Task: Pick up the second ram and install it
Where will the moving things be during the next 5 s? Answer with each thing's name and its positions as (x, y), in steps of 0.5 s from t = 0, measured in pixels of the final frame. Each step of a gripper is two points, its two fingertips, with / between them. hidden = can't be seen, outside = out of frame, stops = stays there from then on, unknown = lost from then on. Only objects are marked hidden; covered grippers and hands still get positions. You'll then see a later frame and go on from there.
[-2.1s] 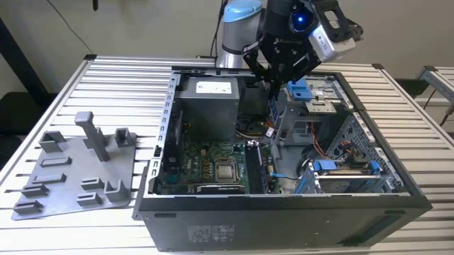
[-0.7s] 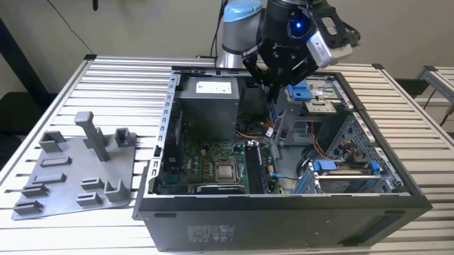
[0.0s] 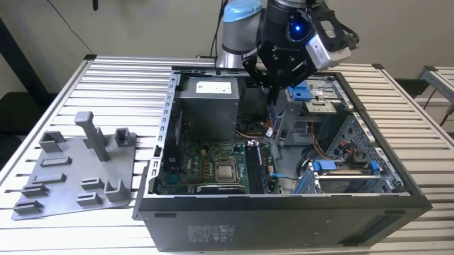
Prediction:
RAM stick: (272, 114) (271, 117) (270, 120) (270, 123) (270, 126) (269, 131) (267, 135) (264, 139) (262, 142) (260, 145) (259, 148)
gripper: (272, 100)/(269, 100) (271, 101)/(269, 101) (270, 105)/(268, 105) (270, 109)/(268, 108) (270, 112)/(268, 112) (269, 118)/(267, 118) (267, 122)/(265, 122) (264, 125)/(262, 125) (261, 128)/(259, 128) (260, 131)/(258, 131) (259, 134)/(257, 134)

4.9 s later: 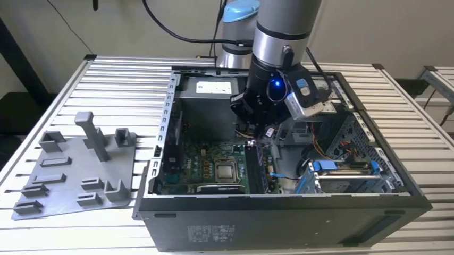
RAM stick: (259, 147) (258, 149) (258, 151) (257, 153) (256, 156) (256, 159) (256, 162) (256, 166) (255, 169) stops
gripper: (259, 133)/(257, 133) (258, 136)/(256, 136) (258, 136)/(256, 136) (257, 138)/(255, 138) (257, 141)/(255, 141) (256, 144)/(254, 144) (256, 148)/(254, 148) (256, 152)/(254, 152) (256, 156)/(254, 156) (256, 158)/(254, 158) (256, 159)/(254, 159)

